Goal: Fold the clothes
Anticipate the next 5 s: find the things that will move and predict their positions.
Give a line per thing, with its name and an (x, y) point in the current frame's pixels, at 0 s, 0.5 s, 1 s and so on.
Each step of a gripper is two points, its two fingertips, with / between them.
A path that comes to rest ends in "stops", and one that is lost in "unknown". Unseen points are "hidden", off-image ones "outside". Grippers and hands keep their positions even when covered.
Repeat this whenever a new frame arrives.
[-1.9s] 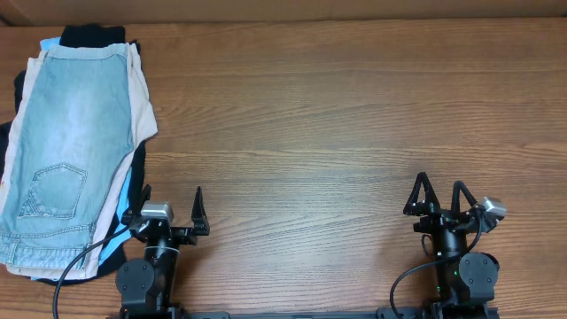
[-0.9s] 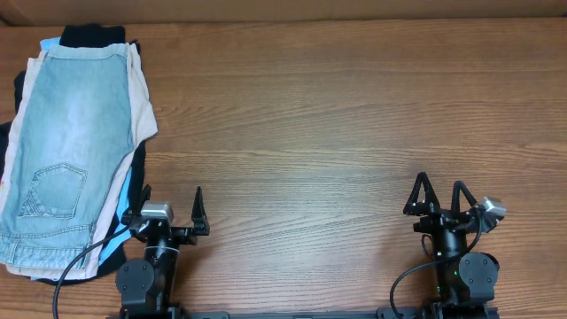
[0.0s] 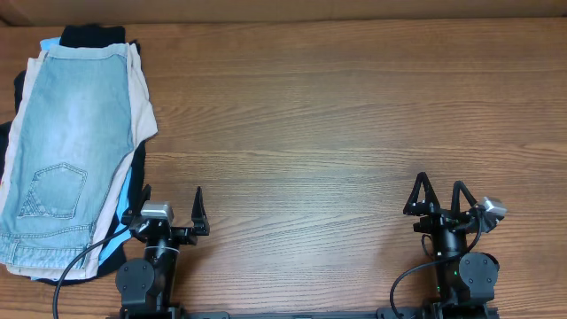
robot's left gripper: (151, 186)/(199, 188) (152, 186)/(199, 188) (152, 186)/(199, 188) (152, 186)/(199, 188) (151, 186)/(199, 188) (149, 180)/(198, 183) (148, 170)/(202, 182) (143, 129)/(196, 134) (103, 119)/(156, 113) (13, 138)/(61, 121) (13, 169)/(45, 154)
robot's right gripper: (419, 175)/(455, 182) (419, 175)/(455, 182) (419, 175)/(455, 182) (419, 175)/(455, 183) (419, 175)/(455, 183) (420, 173)/(456, 179) (412, 177)/(452, 168) (399, 121)/(442, 126) (371, 117)/(406, 129) (366, 122)/(400, 134) (366, 124)/(400, 137)

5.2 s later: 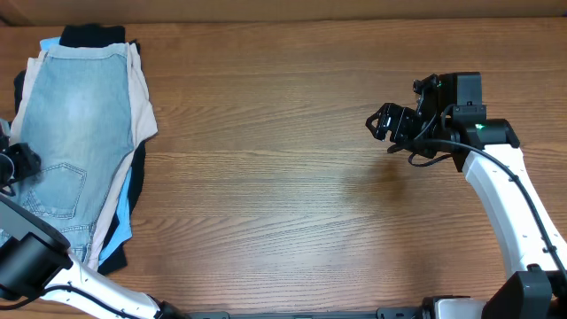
light blue denim shorts: (66, 158) (86, 145) (133, 115) (273, 129) (293, 125) (297, 124) (297, 124) (296, 117) (285, 75) (278, 71) (281, 108)
robot's left gripper: (21, 165)/(38, 158) (35, 138)/(35, 138) (172, 80)/(173, 80) (314, 115)/(330, 129) (263, 79)/(301, 101) (239, 88)/(267, 100) (250, 109)/(267, 116) (261, 111)/(262, 111) (251, 15)/(252, 16) outside (278, 41)/(279, 42)
robot's right gripper: (367, 124)/(399, 136) (370, 123)/(395, 132) (425, 90)/(449, 105) (487, 85)/(510, 108) (482, 94)/(507, 115) (449, 100)/(478, 114) (446, 101)/(474, 115) (446, 100)/(475, 114) (431, 99)/(460, 110) (401, 97)/(428, 101) (341, 92)/(366, 80)

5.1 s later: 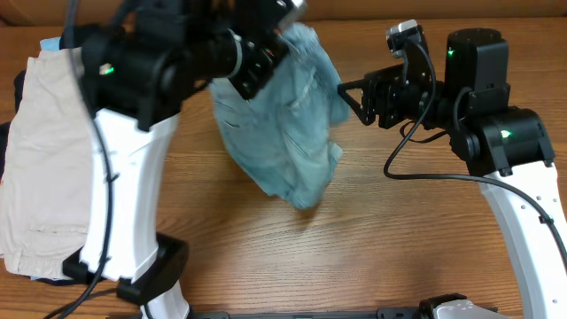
light blue denim shorts: (282, 115) (308, 145) (330, 168) (330, 168) (330, 168) (330, 168) (329, 168) (328, 168) (327, 167) (322, 164) (309, 123)
robot's left gripper: (286, 56)/(287, 57) (324, 96)/(347, 127) (256, 67)/(295, 85) (255, 92)/(288, 102) (260, 100)/(286, 109) (264, 109)/(283, 114) (282, 113)/(285, 114) (276, 113)/(277, 113) (275, 113)/(276, 113) (266, 112)/(267, 112) (246, 55)/(247, 55)
robot's right gripper: (341, 90)/(366, 80) (441, 66)/(473, 69) (410, 79)/(439, 84) (403, 95)/(430, 107) (404, 95)/(429, 105) (405, 91)/(430, 102) (406, 89)/(432, 100) (400, 103)/(421, 112) (395, 124)/(408, 130) (399, 126)/(400, 126) (396, 97)/(397, 97)

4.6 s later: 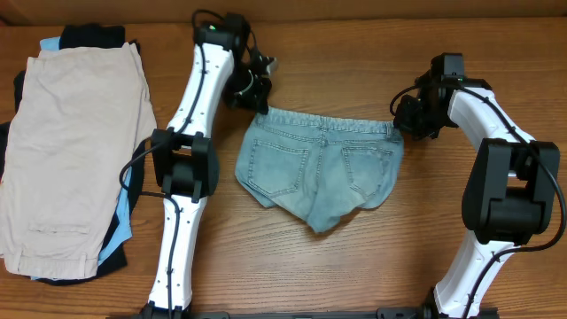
light blue denim shorts: (320, 163) (306, 113) (306, 146) (288, 171) (223, 161) (209, 154) (209, 154) (209, 154) (223, 152) (280, 148) (341, 147)
robot's left gripper: (263, 108)/(264, 108) (239, 41)/(241, 41) (175, 7)/(177, 8) (153, 55)/(156, 56) (185, 26)/(191, 28) (196, 58)/(221, 61) (150, 42)/(185, 40) (137, 34)/(178, 31) (136, 36)/(180, 33) (136, 38)/(181, 35) (145, 40)/(190, 38)
robot's right gripper: (397, 126)/(397, 126) (408, 73)/(408, 73) (472, 66)/(472, 66) (505, 123)/(505, 123) (457, 49)/(457, 49) (357, 64)/(375, 68) (267, 118)/(287, 114) (231, 147)/(249, 139) (243, 147)/(262, 143) (313, 122)/(331, 127) (385, 109)/(401, 118)

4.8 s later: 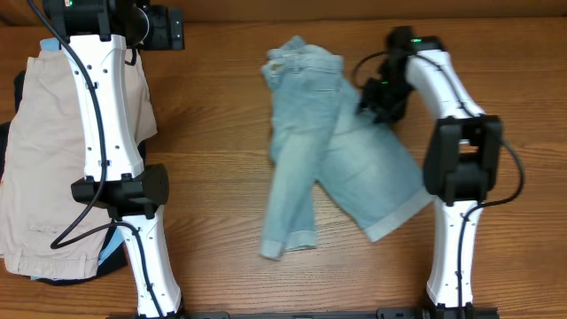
light blue denim shorts: (335, 146) (350, 147) (359, 148) (359, 148) (359, 148) (359, 148) (357, 149) (346, 154) (325, 164) (276, 190) (272, 192)
robot's left gripper: (140, 39)/(185, 36) (147, 41)/(191, 38) (148, 47)/(192, 44) (148, 47)/(192, 44) (148, 47)/(192, 45) (148, 47)/(192, 45) (148, 47)/(192, 46) (142, 44)/(186, 42) (115, 43)/(160, 37) (68, 54)/(115, 42) (98, 46)/(141, 38)
robot's right gripper: (363, 113)/(380, 121) (367, 99)/(384, 106) (344, 96)/(362, 102) (358, 92)/(375, 98) (363, 97)/(368, 99) (360, 96)/(373, 100) (365, 101)/(366, 101) (355, 97)/(356, 97) (241, 129)/(242, 129) (213, 192)/(238, 182) (298, 198)/(326, 194)

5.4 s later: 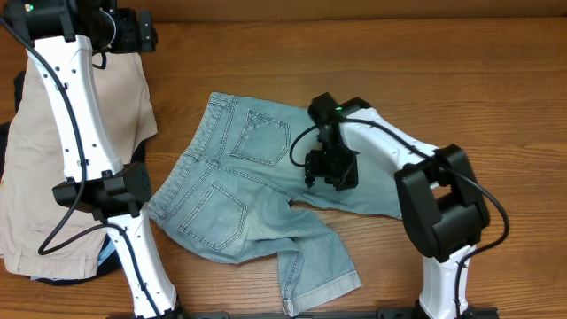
light blue denim shorts: (274, 192) (297, 168) (297, 168) (297, 168) (297, 168) (300, 168) (308, 166) (313, 165) (314, 163) (315, 161) (332, 155)
robot's left gripper: (113, 43)/(157, 37) (109, 44)/(154, 38) (81, 59)/(126, 49) (90, 55)/(135, 47) (111, 49)/(156, 45) (115, 49)/(160, 44) (116, 49)/(160, 44) (116, 49)/(161, 46) (132, 46)/(175, 45) (152, 45)/(195, 46) (153, 45)/(196, 47)
robot's right gripper: (311, 185)/(338, 188) (331, 128)/(355, 133) (350, 140)/(378, 147) (368, 212)/(394, 224) (363, 251)/(384, 264) (377, 255)/(378, 255) (424, 157)/(429, 159) (406, 174)/(421, 180) (403, 189)/(403, 189) (409, 167)/(409, 167) (436, 149)/(444, 156)

